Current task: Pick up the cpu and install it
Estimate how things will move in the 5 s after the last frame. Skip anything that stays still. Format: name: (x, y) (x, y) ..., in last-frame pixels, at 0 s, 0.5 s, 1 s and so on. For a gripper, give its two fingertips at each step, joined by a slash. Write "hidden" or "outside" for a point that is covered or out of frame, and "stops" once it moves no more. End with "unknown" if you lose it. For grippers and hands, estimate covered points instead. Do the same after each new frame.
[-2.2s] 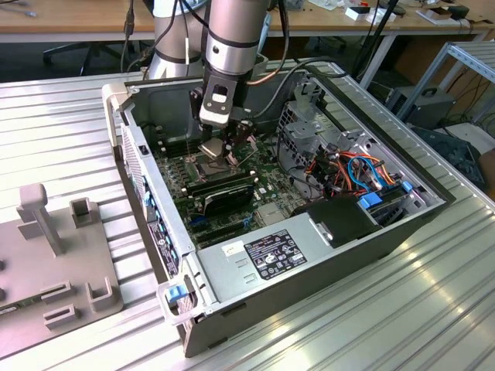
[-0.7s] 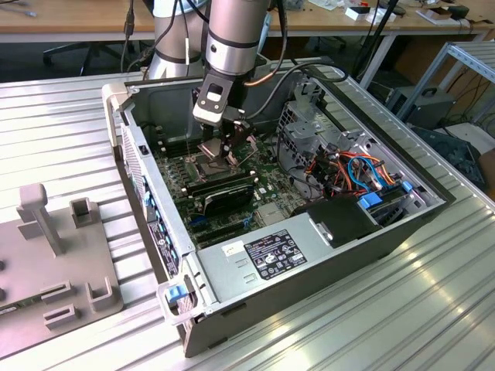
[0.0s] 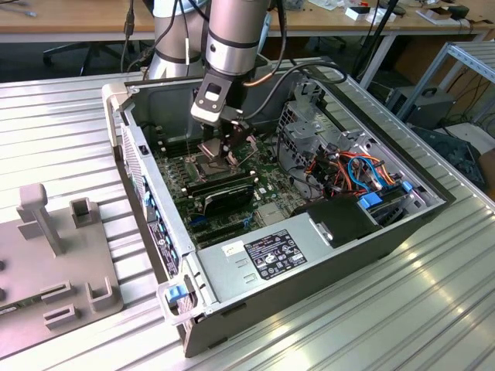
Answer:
square silver CPU: (213, 148) (213, 149) (213, 149) (213, 150) (213, 151) (213, 152) (213, 154) (213, 155) stops
gripper: (223, 154)/(209, 140) (222, 154)/(210, 140) (221, 155)/(210, 140) (220, 156)/(211, 140) (221, 157)/(212, 141) (221, 158)/(212, 143) (221, 160)/(212, 145) (221, 161)/(211, 146) (220, 164)/(211, 149) stops

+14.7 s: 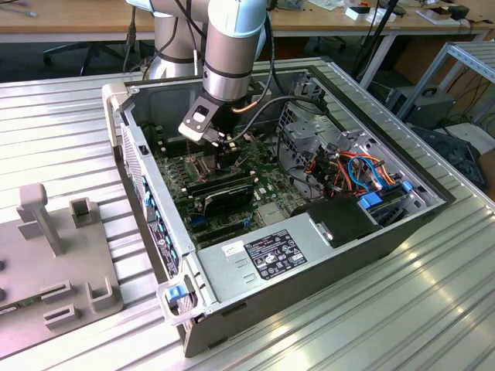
gripper: (219, 170)/(210, 155) (220, 170)/(210, 154) (220, 170)/(210, 153) (220, 169)/(210, 152) (221, 167)/(210, 149) (221, 164)/(211, 146) (221, 163)/(211, 146) (221, 163)/(211, 146) (222, 163)/(211, 145) stops

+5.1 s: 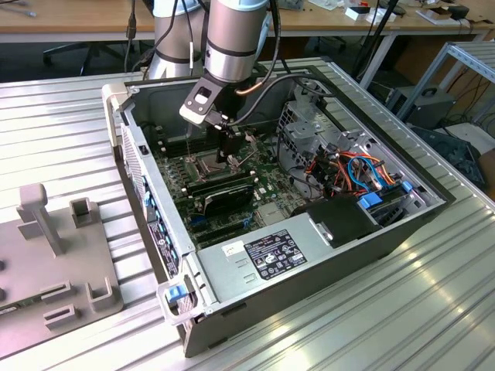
gripper: (222, 159)/(211, 142) (222, 159)/(211, 142) (221, 158)/(213, 145) (216, 156)/(216, 156) (216, 157)/(216, 157) (216, 160)/(215, 160) stops

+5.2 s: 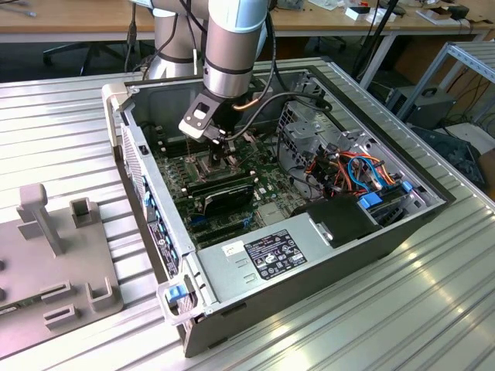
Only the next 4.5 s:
gripper: (215, 162)/(215, 162) (215, 162)/(215, 162) (215, 162)/(215, 162) (215, 162)/(215, 162) (216, 160)/(215, 160) (217, 153)/(217, 152) (218, 146)/(218, 146) (219, 142)/(219, 141) (220, 138)/(220, 138) (220, 137)/(220, 137)

